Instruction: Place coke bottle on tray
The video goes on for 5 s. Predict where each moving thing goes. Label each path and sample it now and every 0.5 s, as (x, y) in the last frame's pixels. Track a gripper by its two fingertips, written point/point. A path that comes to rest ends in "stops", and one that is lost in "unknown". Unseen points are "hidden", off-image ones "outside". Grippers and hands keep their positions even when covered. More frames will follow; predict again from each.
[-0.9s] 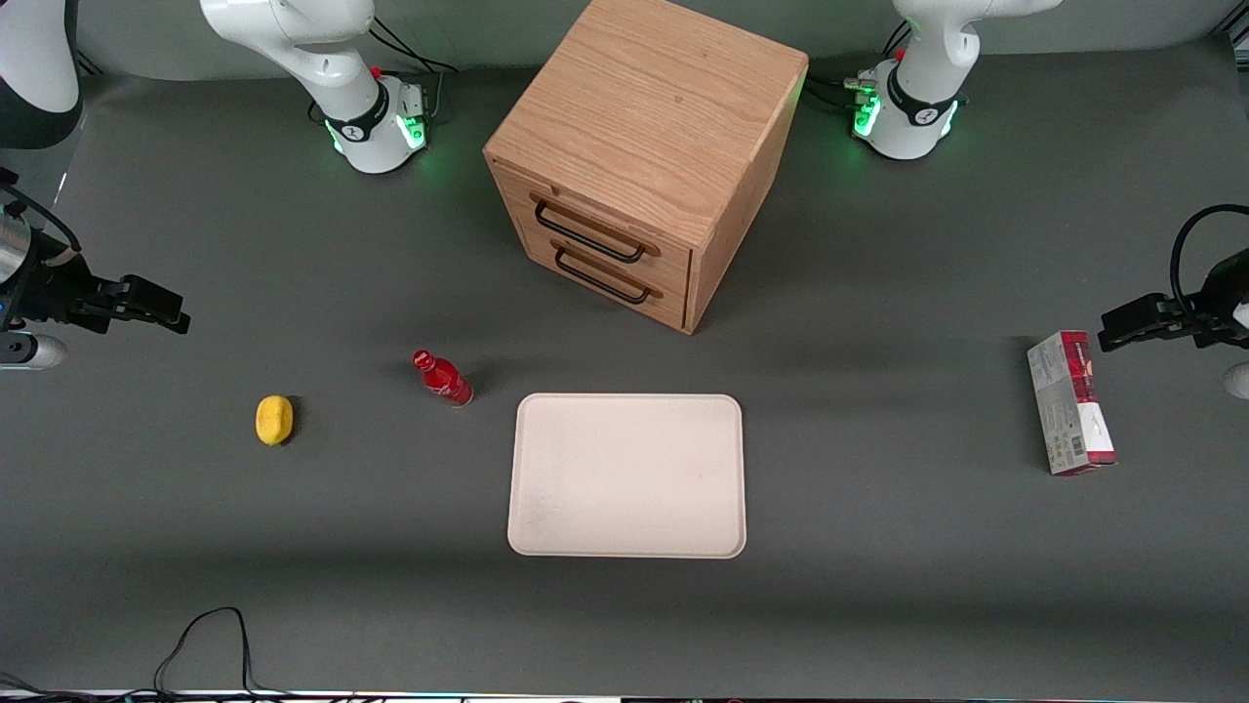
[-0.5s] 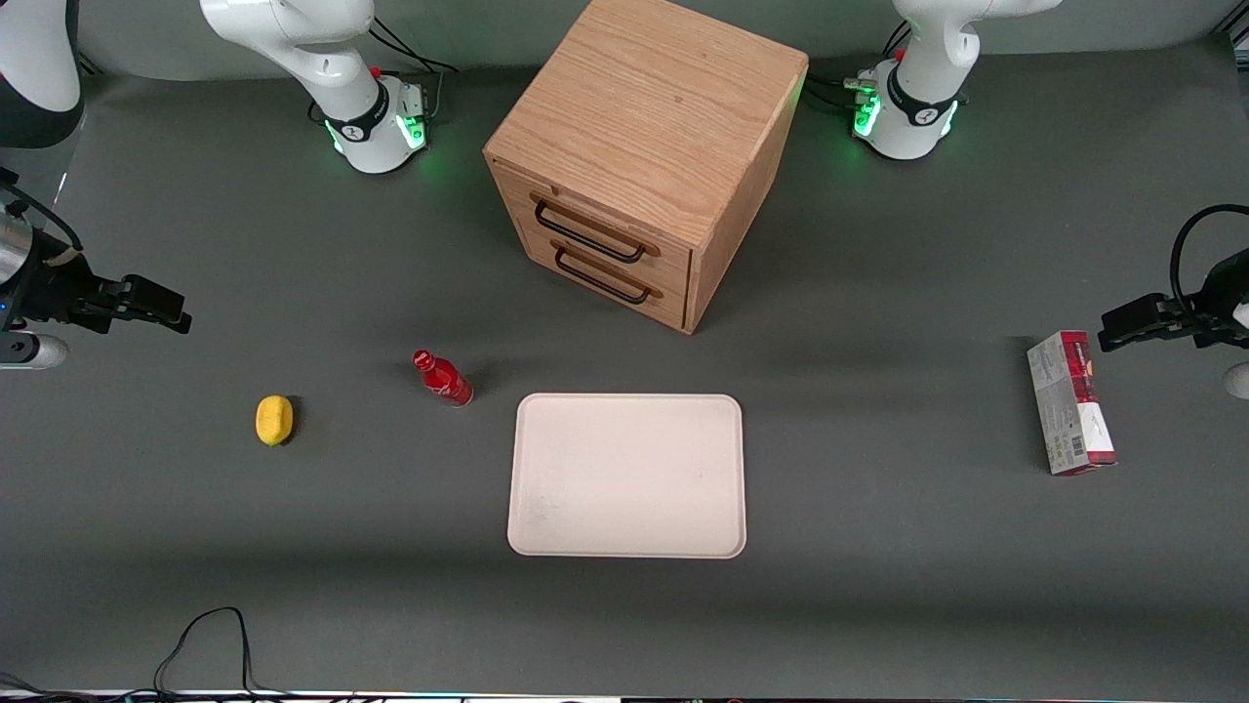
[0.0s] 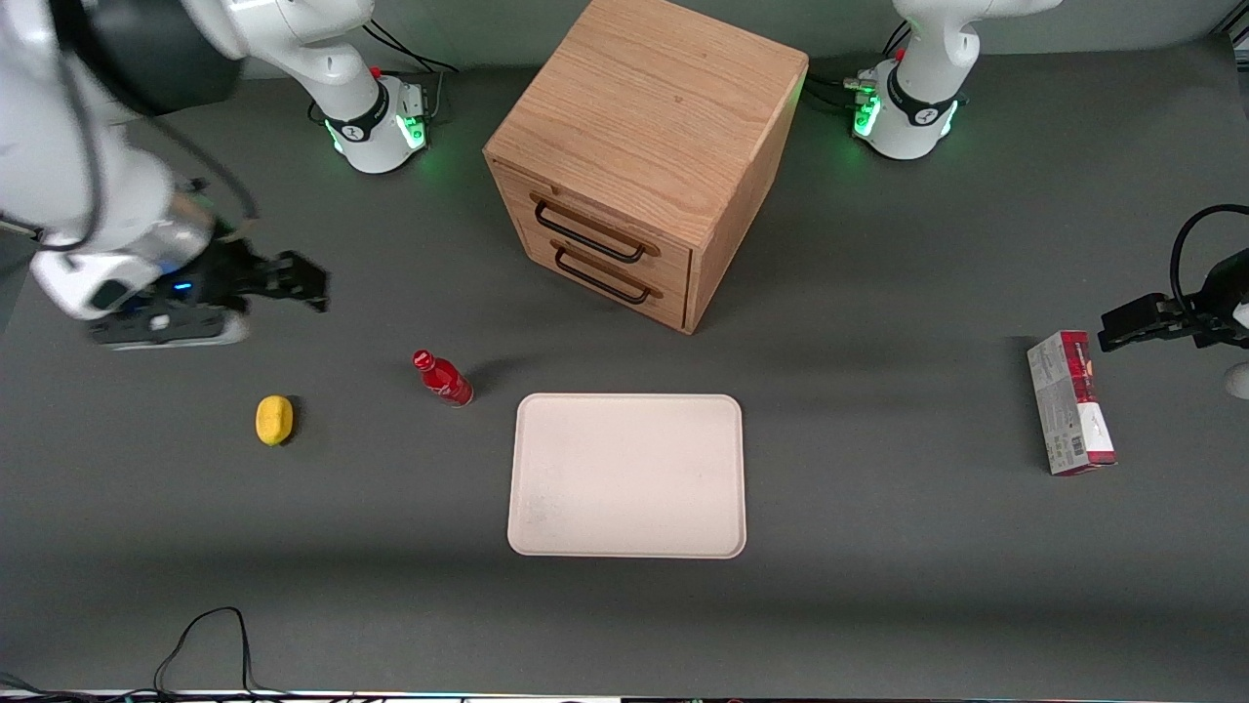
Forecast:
red coke bottle: (443, 379) (443, 379) (443, 379) (443, 379) (443, 379) (443, 379) (443, 379) (442, 381) (425, 374) (374, 335) (400, 373)
gripper: (252, 309)/(326, 305) (305, 294)/(375, 289) (343, 328)/(406, 324) (381, 361)/(440, 357) (396, 363)/(452, 359) (399, 363)/(454, 359) (410, 366)/(449, 363) (421, 366)/(440, 365) (405, 365)/(426, 364) (333, 307)/(359, 305) (359, 350)/(386, 347)

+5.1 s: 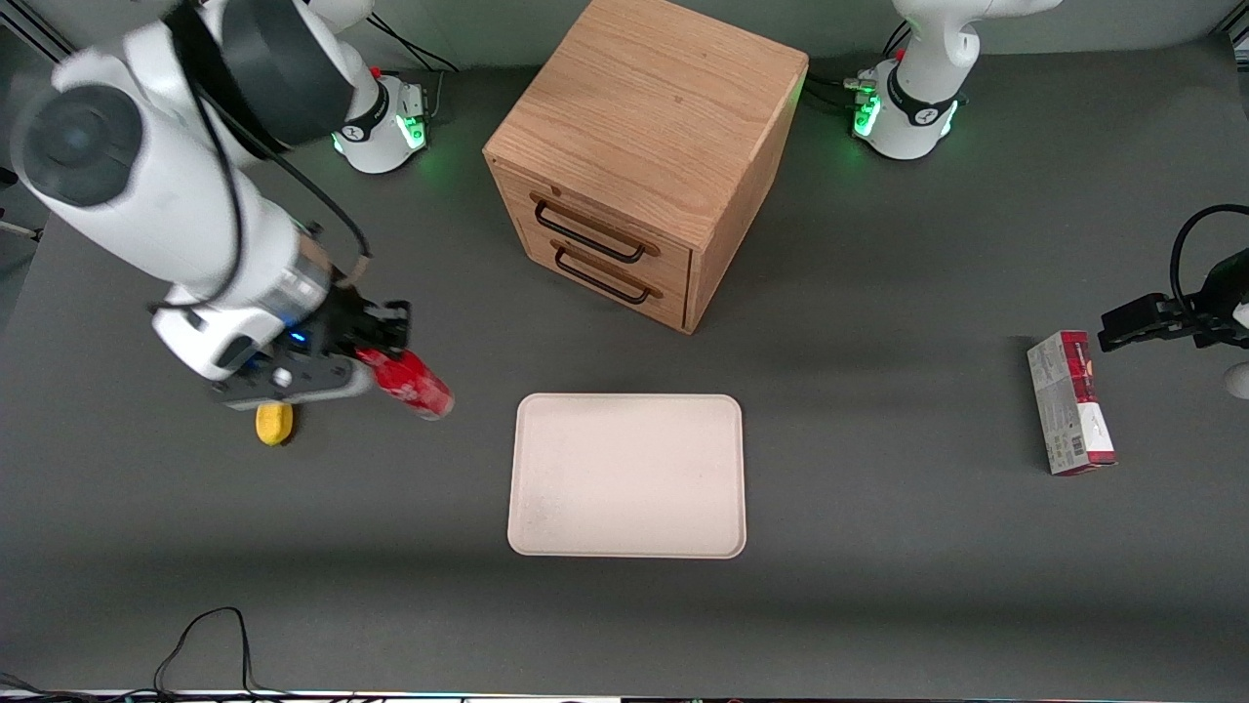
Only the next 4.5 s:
red coke bottle: (406, 381) (498, 422) (521, 472) (538, 487) stops
gripper: (376, 360)/(403, 357) (466, 401)/(492, 395) (500, 466)/(523, 461) (514, 477)/(535, 472) (508, 481)/(545, 473) (471, 469)/(537, 456) (372, 395)/(449, 385) (189, 355)/(264, 353) (127, 333)/(201, 331) (117, 332)/(191, 329)

